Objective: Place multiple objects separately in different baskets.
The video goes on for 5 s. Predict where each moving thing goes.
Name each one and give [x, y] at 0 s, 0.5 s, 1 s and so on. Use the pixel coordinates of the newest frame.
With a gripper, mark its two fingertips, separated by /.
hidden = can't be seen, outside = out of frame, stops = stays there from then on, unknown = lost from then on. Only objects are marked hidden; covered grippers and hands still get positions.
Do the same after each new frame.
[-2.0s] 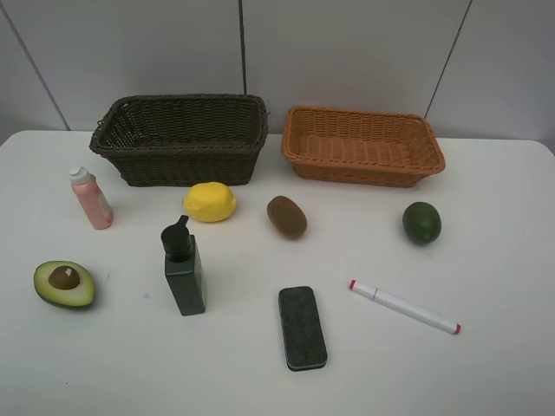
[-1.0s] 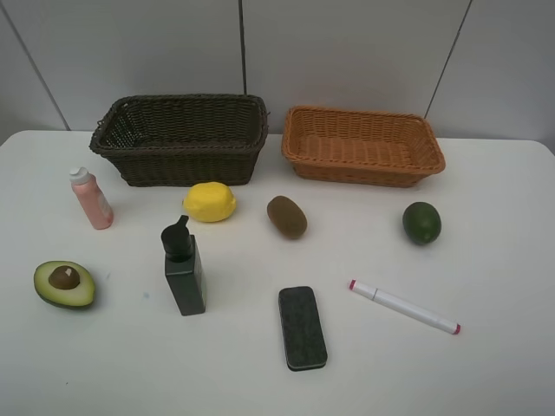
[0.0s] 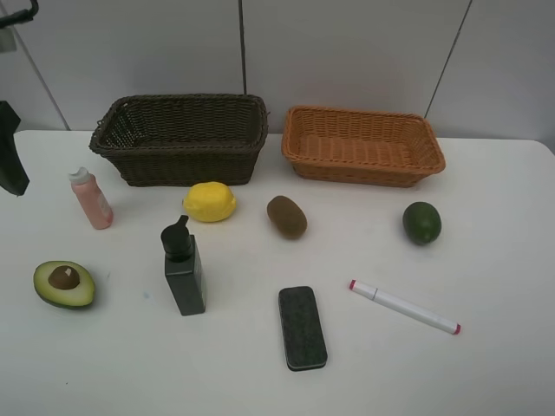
pink bottle with white cap: [92, 200] [92, 200] [92, 200] [92, 197] [96, 169] [126, 100] [151, 115] [175, 129] [192, 140] hidden [192, 140]
left gripper: [0, 198]/[21, 194] [17, 187]/[67, 186] [44, 188]/[100, 188] [77, 195]/[118, 193] [82, 165]/[110, 167] [108, 95]/[136, 96] [94, 106]/[134, 102] [79, 117]/[132, 107] [84, 155]/[148, 146] [120, 235]/[193, 238] [132, 255]/[198, 256]

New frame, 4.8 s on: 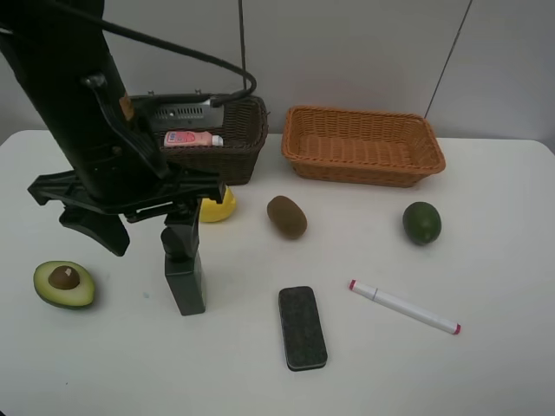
black pump bottle: [183, 269] [183, 269] [184, 267] [191, 235] [212, 111] [210, 106] [223, 133] [229, 141] stops
left gripper: [121, 255]/[189, 256] [150, 260]/[212, 261] [160, 272]/[213, 275] [174, 237]/[209, 240] [197, 112]/[226, 109] [195, 100]/[223, 98] [181, 92]/[225, 87] [129, 87]/[191, 80] [70, 168]/[125, 162] [15, 279]/[54, 276] [0, 273]/[47, 253]

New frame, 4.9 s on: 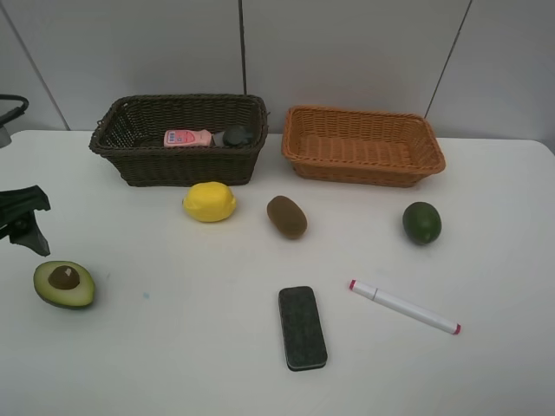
avocado half with pit: [64, 284] [64, 284] [64, 284] [64, 284] [64, 284] [65, 286] [66, 289] [84, 222] [134, 131] [291, 96] [326, 138]
left gripper: [0, 273]/[47, 255] [0, 270]/[50, 243] [0, 280]/[55, 248] [5, 296]/[67, 262] [24, 307]/[88, 273] [42, 304]/[98, 273] [46, 306]/[95, 280] [63, 237]/[115, 215] [111, 143]/[167, 125] [271, 98]/[315, 88] [308, 111]/[346, 101]

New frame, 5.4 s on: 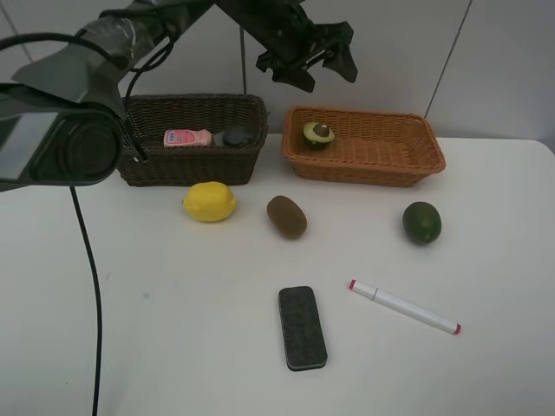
yellow lemon: [209, 202] [209, 202] [209, 202] [209, 202] [209, 202] [209, 202] [210, 204] [210, 205] [221, 183] [285, 125] [370, 116]
left gripper: [311, 90]/[354, 81] [305, 41]/[350, 34] [254, 135]/[267, 114] [214, 210]/[202, 178] [220, 210]/[205, 181] [218, 218]/[207, 188] [218, 223]/[207, 189] [218, 228]/[208, 191] [232, 205]/[215, 170] [303, 140]/[278, 117] [354, 122]/[331, 102]

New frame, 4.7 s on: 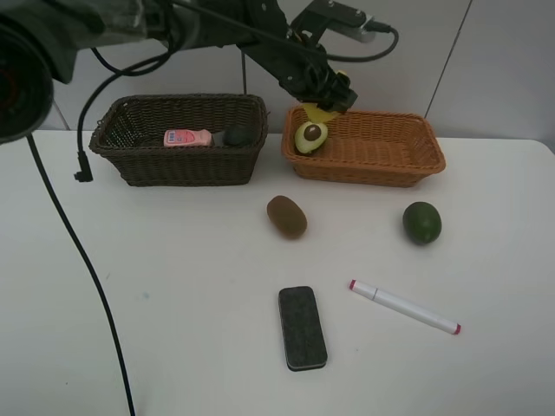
yellow lemon: [325, 99] [402, 130] [407, 144] [409, 150] stops
left gripper: [343, 111]/[318, 94] [358, 129]/[339, 108] [279, 108]/[307, 107] [157, 99]/[212, 100] outside outside outside outside outside outside outside

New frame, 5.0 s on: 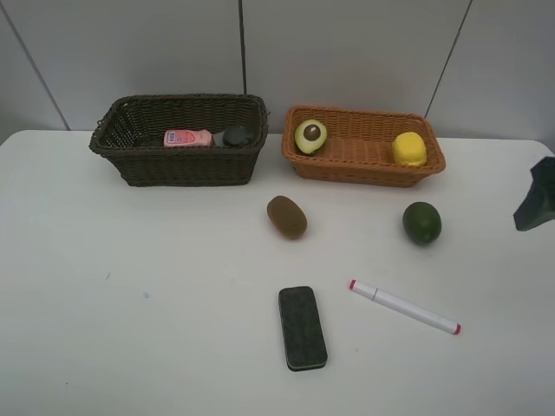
dark green lime: [421, 223] [421, 223] [421, 223] [421, 223] [430, 224] [428, 122] [391, 128] [372, 133] [376, 137] stops
right gripper: [518, 229]/[553, 235] [447, 214]/[504, 220] [407, 211]/[462, 213] [396, 230]/[446, 229] [408, 238]/[447, 231] [404, 132]/[445, 127] [373, 131]/[416, 129] [380, 162]/[428, 159] [433, 235]/[493, 224] [414, 312]/[460, 285] [400, 327]/[427, 290]

